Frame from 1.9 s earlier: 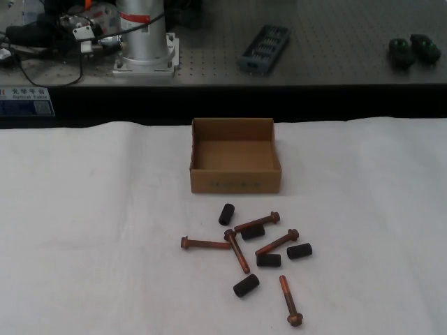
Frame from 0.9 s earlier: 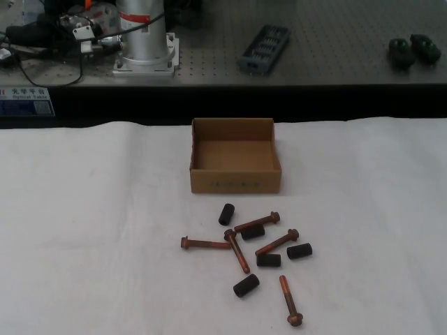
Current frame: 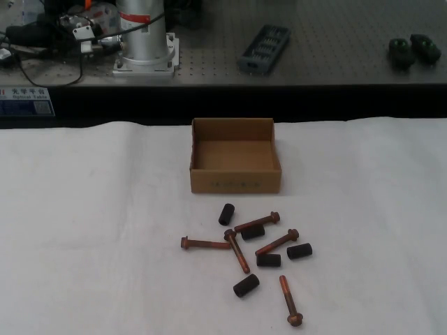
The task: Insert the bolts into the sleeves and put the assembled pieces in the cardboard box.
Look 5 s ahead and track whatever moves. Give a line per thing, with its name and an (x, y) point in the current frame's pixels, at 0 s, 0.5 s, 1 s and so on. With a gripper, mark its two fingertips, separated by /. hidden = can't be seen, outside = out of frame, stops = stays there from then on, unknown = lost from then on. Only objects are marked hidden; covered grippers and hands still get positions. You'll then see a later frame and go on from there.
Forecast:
right gripper: outside outside outside outside outside (314, 237)/(328, 253) (287, 229)/(302, 247) (276, 241)/(291, 259) (285, 248)/(299, 266) (290, 239)/(305, 256) (289, 242)/(302, 261)

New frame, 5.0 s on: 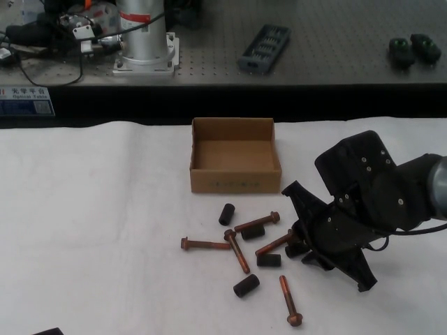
black cylindrical sleeve: (298, 249) (297, 249) (297, 247) (297, 245) (338, 258) (374, 288) (378, 297) (409, 307) (413, 311) (411, 313) (408, 314)
black cylindrical sleeve: (269, 260) (269, 260) (267, 266) (265, 272) stops
left gripper: (58, 329)/(61, 334) (54, 327)/(59, 334) (54, 322)/(60, 330) (54, 317)/(60, 327) (61, 322)/(68, 333) (91, 295)/(95, 305) (197, 235)/(175, 257) (219, 245)/(191, 281) (217, 241)/(192, 281) (214, 236)/(193, 274) (212, 231)/(194, 267)
right gripper: (289, 242)/(302, 261) (290, 244)/(298, 258) (290, 242)/(297, 253) (290, 241)/(295, 249) (329, 253)/(332, 261) (362, 282)/(367, 290) (367, 293)/(371, 300) (397, 302)/(401, 310) (402, 307)/(406, 315) (400, 309)/(405, 316) (398, 310)/(404, 317)

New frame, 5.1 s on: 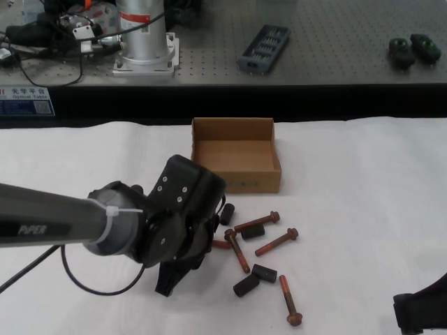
black cylindrical sleeve: (408, 315) (407, 315) (402, 315) (401, 306) (375, 293) (273, 258) (227, 218) (225, 211) (224, 208) (223, 204) (227, 199)
copper flange bolt: (206, 241) (207, 237) (206, 237) (207, 236) (198, 210) (199, 150) (208, 131) (213, 136) (215, 142) (217, 148) (220, 152)
left gripper: (212, 230)/(194, 265) (212, 225)/(198, 255) (210, 225)/(199, 251) (205, 230)/(200, 241) (198, 199)/(196, 206) (200, 135)/(201, 144) (210, 114)/(212, 123) (215, 121)/(217, 129) (217, 125)/(218, 133) (219, 130)/(221, 136) (223, 135)/(224, 142)
right gripper: (398, 311)/(404, 318) (397, 311)/(403, 318) (395, 311)/(402, 318) (394, 302)/(401, 310) (368, 289)/(374, 297) (270, 254)/(274, 261) (228, 213)/(231, 219) (227, 207)/(230, 213) (226, 205)/(229, 210) (226, 201)/(229, 207) (230, 195)/(234, 200)

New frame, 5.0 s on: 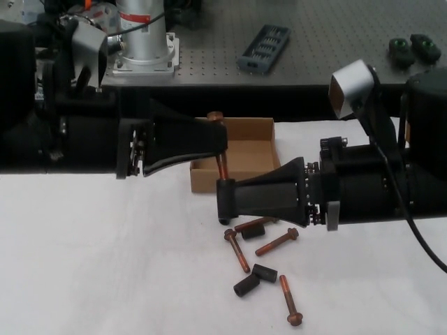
black cylindrical sleeve: (227, 199) (228, 205) (229, 200) (228, 198) (231, 184) (246, 145) (228, 125) (238, 136) (229, 146) (206, 153) (203, 154)
copper flange bolt: (220, 152) (221, 156) (225, 167) (225, 179) (231, 196) (245, 156) (227, 133) (237, 143) (230, 151) (208, 156) (205, 157)
left gripper: (223, 135)/(224, 142) (224, 140)/(225, 147) (228, 156)/(229, 154) (228, 165)/(229, 162) (228, 184)/(235, 158) (150, 154)/(156, 120) (93, 180)/(109, 138) (69, 219)/(94, 183) (59, 234)/(88, 202) (49, 232)/(85, 201) (21, 225)/(69, 198)
right gripper: (230, 195)/(234, 200) (233, 202)/(237, 207) (234, 197)/(240, 201) (233, 195)/(239, 200) (235, 181)/(242, 186) (245, 143)/(249, 148) (225, 122)/(227, 128) (234, 134)/(236, 140) (234, 131)/(245, 138) (250, 137)/(267, 143) (321, 179)/(332, 185)

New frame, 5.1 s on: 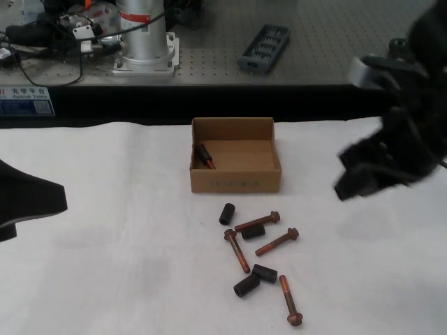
right gripper: (337, 188)/(346, 195) (437, 231)/(444, 245) (432, 241)/(437, 255) (336, 226)/(358, 244) (273, 213)/(286, 234) (271, 208)/(283, 223) (269, 220)/(280, 232) (270, 226)/(281, 238) (271, 232)/(282, 244) (273, 238)/(282, 248) (274, 239)/(280, 246)

